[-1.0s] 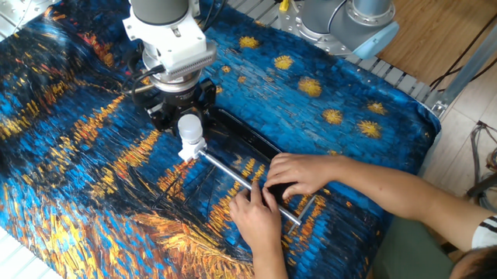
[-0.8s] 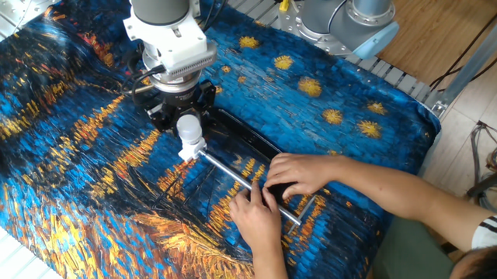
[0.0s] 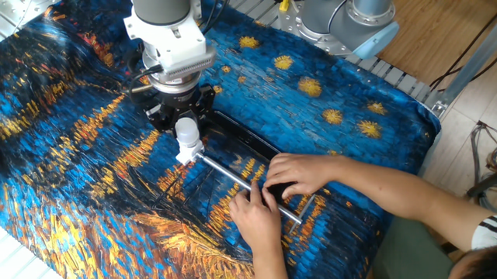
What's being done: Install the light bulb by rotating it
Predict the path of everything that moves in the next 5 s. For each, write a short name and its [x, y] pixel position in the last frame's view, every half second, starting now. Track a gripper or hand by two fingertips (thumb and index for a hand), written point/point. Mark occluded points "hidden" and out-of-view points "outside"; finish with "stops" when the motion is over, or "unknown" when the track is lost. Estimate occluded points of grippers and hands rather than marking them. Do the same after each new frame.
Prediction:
white light bulb: [186, 132] [186, 132] [186, 132] [185, 132] [184, 132] [184, 133] [188, 135] [190, 140] [191, 145] [191, 150] [192, 151]
black clamp with metal rod and white socket: [240, 166] [240, 166] [240, 167] [239, 167] [239, 168] [239, 169] [242, 168] [245, 165] [247, 162] stops
hand on the left: [264, 189]/[254, 181] [264, 189]/[254, 181] [263, 189]/[253, 181] [263, 189]/[253, 181] [262, 190]/[252, 182] [261, 190]/[252, 184] [265, 190]/[257, 184] [274, 190]/[265, 181] [262, 186]/[249, 180] [213, 174]/[182, 178] [253, 188]/[228, 188]
hand on the right: [283, 197]/[265, 185] [283, 197]/[265, 185] [282, 198]/[264, 186] [282, 198]/[264, 186] [281, 200]/[263, 188] [281, 202]/[263, 189] [284, 198]/[267, 186] [286, 191]/[274, 182] [287, 197]/[275, 182] stops
gripper: [195, 126]/[177, 134] [193, 128]/[175, 134] [190, 130]/[173, 131] [189, 131]/[174, 130] [190, 135]/[177, 131] [197, 137]/[175, 127] [207, 132]/[178, 123] [208, 128]/[176, 125] [202, 123]/[175, 120] [178, 109]/[177, 109] [162, 118]/[162, 118]

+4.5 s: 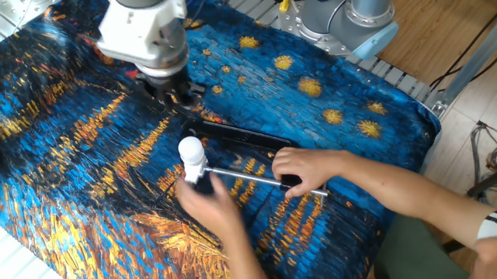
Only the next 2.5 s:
hand on the left: [213, 174]/[182, 178] [253, 188]/[228, 188] [293, 202]/[274, 199] [325, 243]/[311, 235] outside outside
gripper: [180, 110]/[178, 110] [163, 117]/[163, 117] [148, 129]/[148, 128] [147, 124]/[147, 124] [151, 113]/[150, 113] [147, 106]/[147, 106]

